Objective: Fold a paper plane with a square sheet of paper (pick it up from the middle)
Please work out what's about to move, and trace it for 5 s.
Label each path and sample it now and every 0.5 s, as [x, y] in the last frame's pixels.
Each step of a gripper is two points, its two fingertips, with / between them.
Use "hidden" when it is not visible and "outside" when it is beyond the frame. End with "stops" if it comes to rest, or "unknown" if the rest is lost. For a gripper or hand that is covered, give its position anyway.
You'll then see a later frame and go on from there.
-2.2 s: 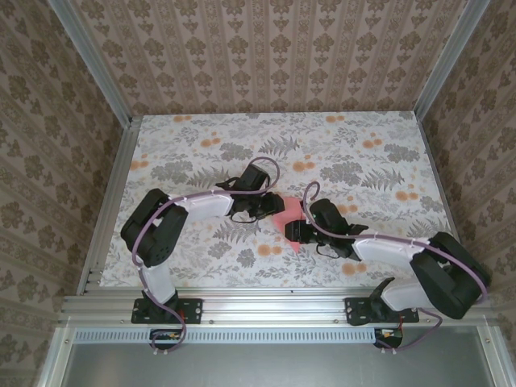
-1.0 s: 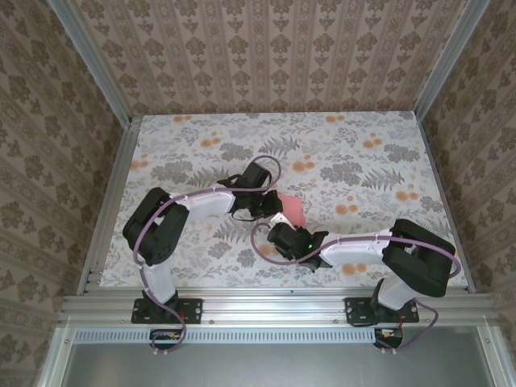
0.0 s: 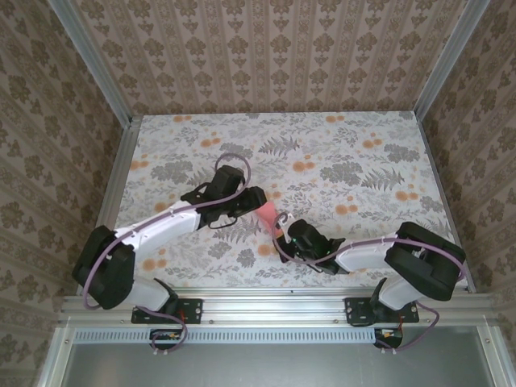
pink folded paper: [270, 220] [274, 219] [276, 219] [277, 219] [277, 218] [277, 218] [277, 218] [277, 218] stops
robot's left gripper: [249, 205]/[263, 198] [253, 210]/[261, 207] [266, 212]/[273, 210] [271, 213]/[278, 211] [270, 212]/[276, 209] [272, 210]/[278, 207] [273, 209]/[279, 207] [272, 209]/[279, 207] [273, 207]/[282, 203] [275, 205]/[283, 202] [276, 210]/[284, 207]
robot's right gripper: [275, 239]/[275, 239] [278, 235]/[278, 235] [281, 233]/[281, 233] [280, 234]/[280, 234] [280, 230]/[289, 230] [276, 235]/[289, 229] [278, 235]/[287, 231] [282, 233]/[282, 233] stops

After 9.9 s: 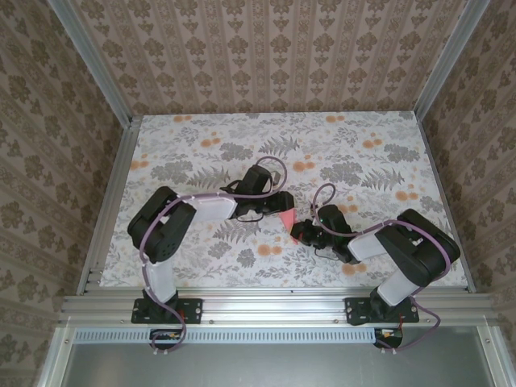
robot's left gripper: [283, 207]/[293, 204] [286, 209]/[296, 207] [287, 209]/[297, 207] [287, 209]/[297, 206] [286, 208]/[297, 206] [282, 197]/[293, 194] [285, 205]/[296, 203] [289, 207]/[300, 205] stops
robot's right gripper: [290, 231]/[290, 231] [288, 229]/[293, 231] [289, 222]/[298, 222] [288, 226]/[295, 226] [289, 223]/[289, 223] [286, 220]/[286, 220] [288, 224]/[288, 225] [290, 224]/[290, 224] [293, 221]/[296, 226] [298, 220]/[298, 220] [289, 225]/[289, 226]

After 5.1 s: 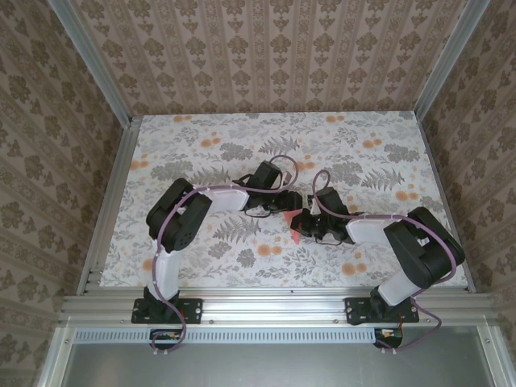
robot's left gripper: [290, 208]/[301, 207] [290, 209]/[301, 207] [291, 209]/[301, 207] [291, 209]/[301, 207] [291, 209]/[301, 207] [291, 209]/[301, 207] [291, 209]/[301, 207] [287, 205]/[297, 203] [283, 194]/[293, 192] [275, 182]/[284, 179] [285, 186]/[292, 185]
robot's right gripper: [290, 226]/[290, 227] [294, 231]/[294, 231] [287, 228]/[287, 228] [293, 236]/[293, 236] [296, 238]/[297, 238] [290, 232]/[291, 232] [292, 227]/[293, 227] stops

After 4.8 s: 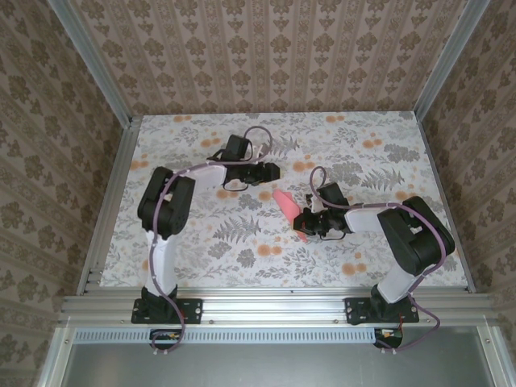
robot's left gripper: [272, 179]/[281, 177] [290, 206]/[297, 205] [285, 204]/[291, 203] [282, 199]/[288, 198] [282, 200]/[289, 199] [282, 200]/[288, 199] [282, 200]/[289, 199] [276, 196]/[289, 194] [283, 211]/[299, 210] [272, 215]/[282, 213] [270, 219]/[275, 218]
robot's right gripper: [293, 228]/[293, 228] [293, 228]/[293, 228] [293, 228]/[293, 229] [294, 231]/[294, 231] [287, 221]/[287, 221] [290, 220]/[291, 221] [296, 237]/[298, 238] [306, 219]/[314, 222] [301, 224]/[309, 228] [294, 228]/[299, 229] [287, 227]/[293, 226]

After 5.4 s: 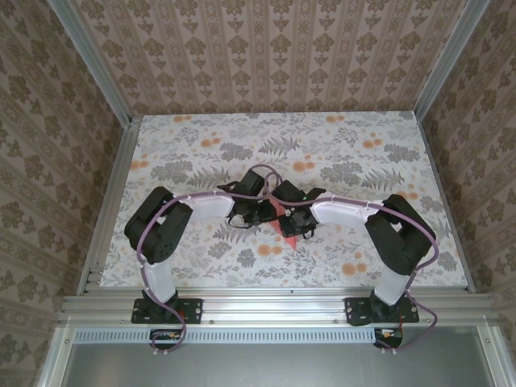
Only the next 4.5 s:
pink folded paper: [282, 220] [281, 220] [281, 219] [280, 217] [277, 208] [278, 207] [281, 206] [286, 203] stops
robot's left gripper: [269, 220]/[273, 218] [266, 219]/[271, 217] [266, 219]/[271, 217] [265, 218]/[270, 216] [247, 204]/[254, 202] [240, 208]/[247, 205] [240, 209]/[247, 206] [240, 209]/[247, 207] [239, 204]/[246, 201] [205, 188]/[220, 185]
robot's right gripper: [287, 232]/[292, 230] [285, 233]/[295, 230] [284, 231]/[293, 229] [289, 230]/[291, 229] [284, 215]/[287, 215] [281, 220]/[286, 219] [287, 215]/[288, 215] [288, 215]/[294, 214] [285, 194]/[297, 193] [330, 175]/[362, 175]

